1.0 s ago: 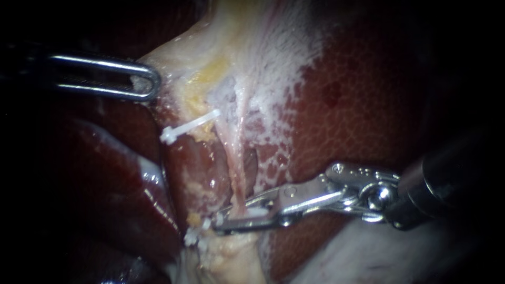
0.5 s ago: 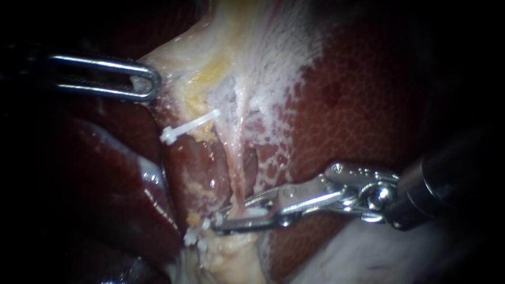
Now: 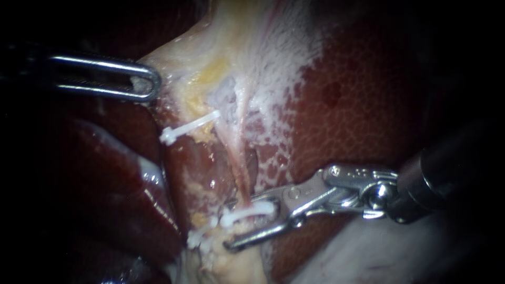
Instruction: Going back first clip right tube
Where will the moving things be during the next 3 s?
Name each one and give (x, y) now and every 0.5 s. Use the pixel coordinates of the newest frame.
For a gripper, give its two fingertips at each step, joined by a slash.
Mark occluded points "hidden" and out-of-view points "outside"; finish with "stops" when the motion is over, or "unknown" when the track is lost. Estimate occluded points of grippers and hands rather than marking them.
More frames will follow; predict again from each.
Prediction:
gallbladder with tube: (219, 71) (219, 71) (219, 71) (219, 71) (222, 73) (229, 77) (238, 81)
left gripper: (159, 82)/(157, 88) (159, 84)/(157, 89) (159, 84)/(157, 89) (160, 85)/(158, 90) (165, 88)/(163, 93) (182, 98)/(179, 104) (206, 115)/(203, 121)
right gripper: (223, 207)/(226, 247) (223, 194)/(230, 243) (236, 182)/(242, 234) (273, 159)/(278, 212) (299, 141)/(306, 195) (304, 140)/(311, 194) (309, 140)/(316, 193)

